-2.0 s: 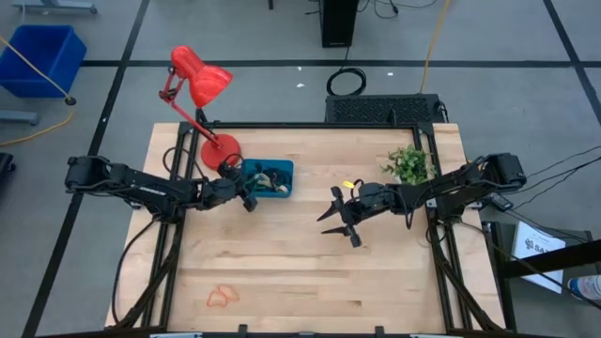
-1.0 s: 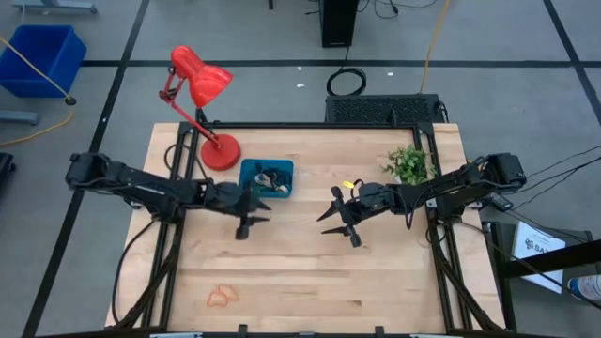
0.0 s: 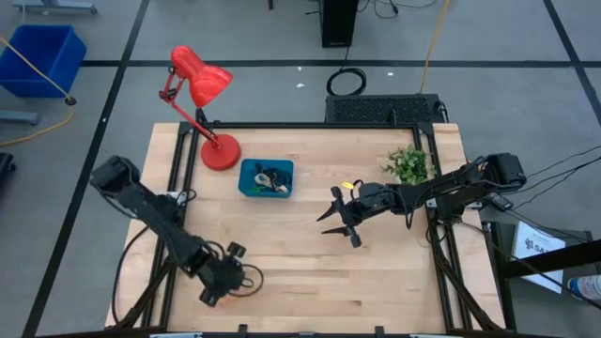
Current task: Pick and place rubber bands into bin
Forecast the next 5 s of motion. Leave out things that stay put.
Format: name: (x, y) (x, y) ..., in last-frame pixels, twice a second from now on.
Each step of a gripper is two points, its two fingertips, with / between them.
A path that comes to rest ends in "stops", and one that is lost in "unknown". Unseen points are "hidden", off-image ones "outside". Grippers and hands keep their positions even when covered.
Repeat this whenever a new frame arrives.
robot's left gripper: (241, 276)/(236, 285) (235, 289)/(230, 298) (237, 285)/(233, 295) (237, 286)/(234, 296) (238, 287)/(235, 297) (238, 287)/(234, 297) (236, 292)/(236, 293) (256, 288)/(256, 288) (254, 289)/(254, 289) (253, 288)/(252, 293) (253, 280)/(250, 296)

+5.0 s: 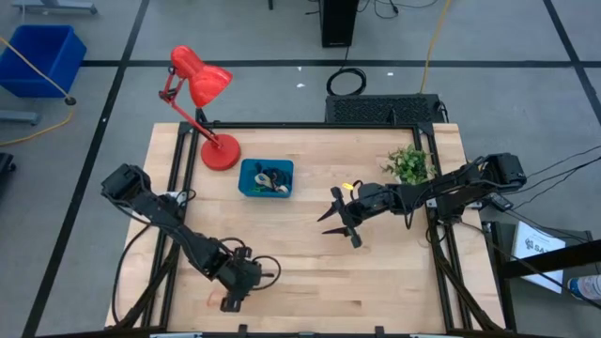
orange rubber band: hidden hidden hidden hidden hidden hidden hidden hidden (247, 197) (258, 176) (264, 174)
robot's left gripper: (253, 280)/(250, 296) (241, 286)/(239, 304) (246, 286)/(245, 304) (244, 290)/(243, 307) (245, 293)/(244, 310) (245, 299)/(244, 305) (245, 301)/(245, 301) (256, 260)/(256, 260) (243, 191)/(243, 192) (257, 176)/(257, 176) (261, 170)/(261, 170)

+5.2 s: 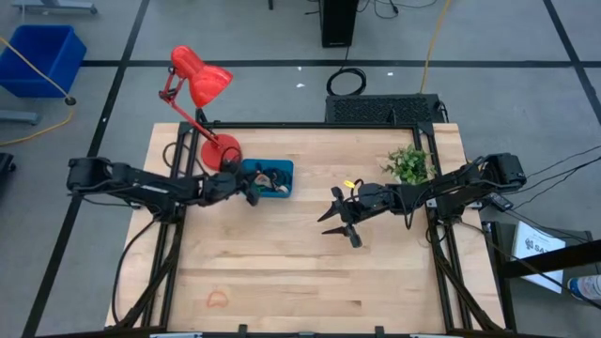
robot's left gripper: (259, 173)/(259, 173) (261, 180)/(261, 180) (260, 177)/(263, 181) (274, 186)/(276, 200) (247, 264)/(239, 280) (228, 282)/(223, 297) (222, 288)/(218, 303) (222, 288)/(220, 302) (222, 289)/(220, 304) (221, 288)/(219, 299) (221, 292)/(221, 294)

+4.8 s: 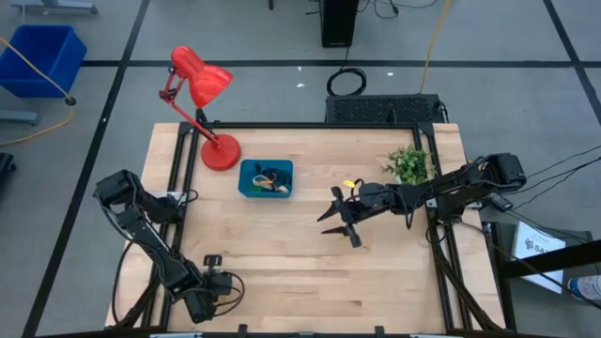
orange rubber band: hidden hidden (283, 284) (289, 206) hidden hidden hidden hidden (274, 180) stops
robot's left gripper: (222, 290)/(221, 294) (229, 294)/(229, 294) (287, 283)/(287, 283) (297, 202)/(297, 202) (278, 165)/(278, 165) (269, 174)/(269, 175) (268, 172)/(271, 176) (268, 168)/(272, 176) (270, 168)/(273, 178) (248, 176)/(250, 187) (233, 175)/(234, 185)
robot's right gripper: (320, 232)/(317, 221) (320, 232)/(317, 221) (320, 232)/(317, 221) (322, 233)/(318, 222) (322, 233)/(318, 222) (322, 233)/(318, 222) (322, 233)/(318, 222) (322, 233)/(319, 222) (326, 231)/(323, 220) (361, 220)/(357, 209) (375, 213)/(371, 202)

